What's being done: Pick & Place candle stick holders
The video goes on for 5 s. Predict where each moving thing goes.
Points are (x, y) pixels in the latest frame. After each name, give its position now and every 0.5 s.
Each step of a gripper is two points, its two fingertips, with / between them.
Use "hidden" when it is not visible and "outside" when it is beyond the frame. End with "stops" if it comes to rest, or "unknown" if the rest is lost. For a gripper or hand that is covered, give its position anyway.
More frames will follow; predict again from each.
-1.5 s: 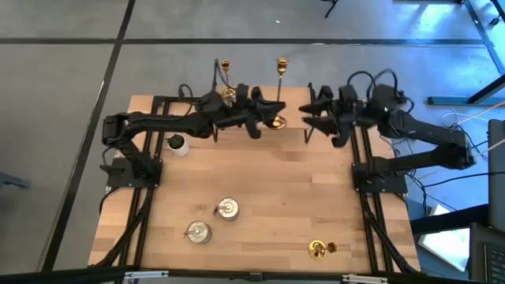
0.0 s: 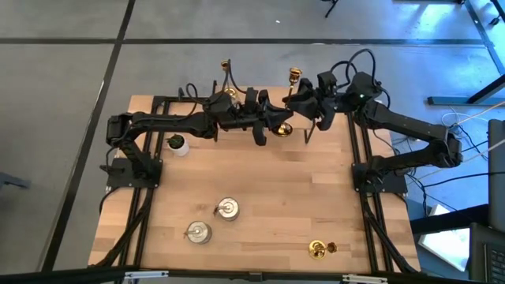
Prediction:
gold candlestick holder: (288, 103) (290, 96) (291, 90) (286, 81) (277, 72) (268, 63) (263, 70) (263, 74) stops
robot's left gripper: (293, 113)/(293, 113) (293, 114)/(293, 115) (268, 110)/(268, 113) (226, 88)/(227, 90) (221, 86)/(222, 89) stops
robot's right gripper: (284, 104)/(282, 100) (282, 104)/(281, 103) (288, 93)/(287, 93) (272, 80)/(272, 79) (266, 61)/(266, 61) (264, 59)/(265, 58) (265, 68)/(265, 68) (261, 74)/(262, 73) stops

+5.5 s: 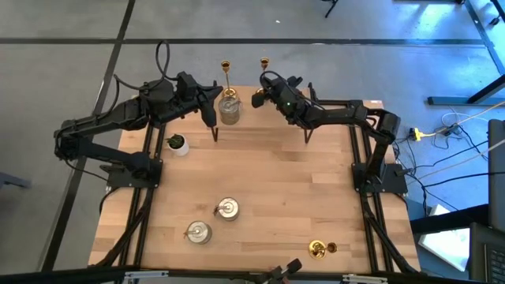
robot's left gripper: (223, 88)/(223, 88) (223, 88)/(223, 88) (223, 89)/(223, 89) (223, 89)/(223, 89) (223, 89)/(223, 89) (223, 88)/(223, 88) (229, 105)/(229, 105) (232, 147)/(232, 148) (247, 188)/(247, 188) (254, 188)/(254, 188) (228, 193)/(229, 195)
robot's right gripper: (262, 77)/(263, 77) (261, 78)/(264, 77) (260, 80)/(264, 78) (260, 81)/(264, 80) (259, 82)/(266, 78) (261, 85)/(273, 79) (263, 138)/(265, 128) (289, 168)/(286, 160) (293, 165)/(294, 154) (309, 192)/(305, 176) (306, 191)/(305, 175)

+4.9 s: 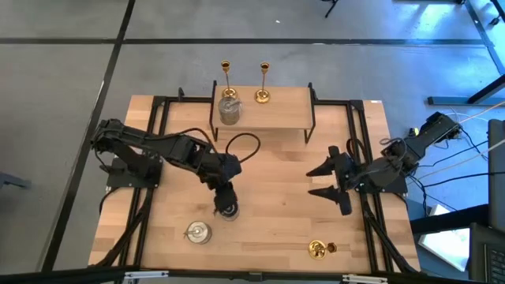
glass candle jar with twine: (228, 209) (228, 209) (228, 209) (229, 202) (230, 196) (230, 189) (230, 184) (230, 179) (231, 179) (237, 180) (246, 182)
robot's left gripper: (232, 194)/(233, 196) (225, 194)/(225, 194) (227, 233)/(227, 233) (227, 223)/(227, 223) (235, 202)/(235, 202) (246, 174)/(246, 174) (219, 176)/(219, 176) (206, 179)/(206, 179) (212, 182)/(212, 182) (225, 178)/(225, 178) (234, 176)/(234, 176)
robot's right gripper: (308, 192)/(307, 175) (300, 194)/(301, 178) (296, 186)/(298, 170) (296, 186)/(298, 170) (295, 183)/(297, 167) (296, 182)/(298, 166) (295, 181)/(297, 164) (294, 177)/(296, 161) (289, 162)/(293, 148) stops

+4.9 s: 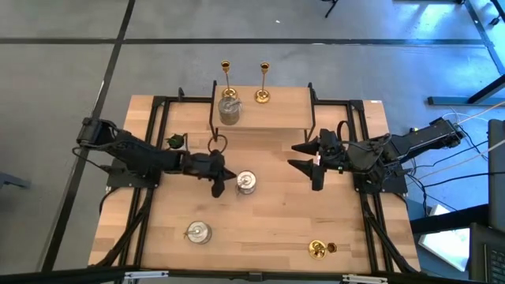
glass candle jar with twine: (246, 182) (246, 182) (246, 182) (246, 182) (246, 182) (246, 182) (246, 182) (246, 182) (248, 183) (254, 185) (259, 187)
robot's left gripper: (236, 177)/(236, 177) (237, 182)/(237, 182) (242, 168)/(242, 168) (243, 159)/(243, 160) (243, 162)/(242, 166) (238, 172)/(235, 188) (238, 171)/(238, 183) (215, 161)/(223, 173) (235, 173)/(236, 189) (240, 177)/(240, 193) (255, 180)/(255, 196)
robot's right gripper: (288, 161)/(292, 148) (289, 169)/(292, 155) (290, 173)/(292, 158) (291, 175)/(292, 160) (291, 175)/(292, 160) (291, 175)/(293, 161) (291, 176)/(293, 162) (292, 178)/(294, 164) (291, 179)/(292, 165) (289, 182)/(292, 168) (282, 185)/(287, 170)

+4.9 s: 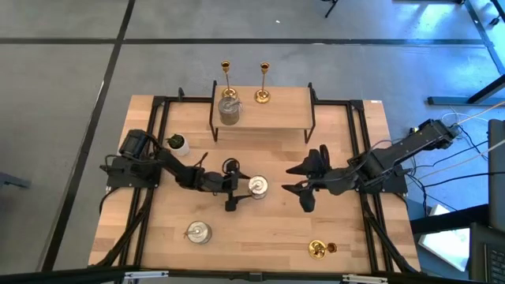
glass candle jar with twine: (258, 187) (262, 188) (265, 189) (265, 190) (266, 191) (268, 191) (275, 194) (275, 195) (275, 197) (275, 199) (274, 202)
robot's left gripper: (252, 180)/(252, 196) (259, 181)/(259, 198) (259, 182)/(259, 198) (259, 184)/(259, 200) (255, 185)/(255, 203) (267, 184)/(266, 203) (280, 187)/(279, 206) (285, 188)/(283, 208) (285, 189)/(283, 209) (284, 194)/(281, 214) (283, 198)/(280, 218)
robot's right gripper: (282, 187)/(286, 172) (282, 182)/(286, 168) (282, 182)/(287, 168) (282, 182)/(287, 168) (282, 182)/(287, 168) (282, 181)/(287, 167) (282, 181)/(288, 167) (291, 194)/(297, 182) (290, 200)/(297, 190) (285, 199)/(293, 190) (284, 208)/(291, 198)

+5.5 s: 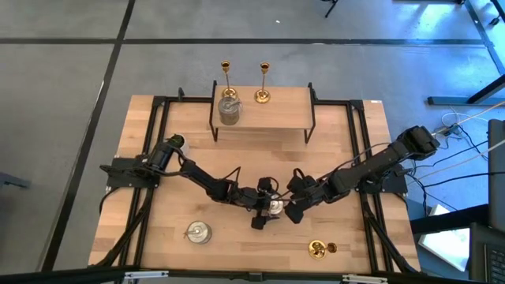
glass candle jar with twine: (273, 205) (272, 191) (271, 178) (268, 154) (265, 123) (264, 106) (267, 107) (270, 108) (275, 110) stops
robot's left gripper: (282, 198)/(279, 218) (281, 196)/(280, 215) (279, 180)/(280, 199) (272, 133)/(281, 151) (263, 99)/(276, 112) (262, 98)/(276, 108) (266, 99)/(279, 113) (267, 97)/(280, 111) (279, 98)/(289, 113) (278, 103)/(289, 118) (274, 104)/(285, 118)
robot's right gripper: (284, 208)/(290, 198) (282, 210)/(288, 200) (284, 207)/(290, 196) (286, 192)/(294, 180) (284, 183)/(292, 173) (283, 177)/(291, 166) stops

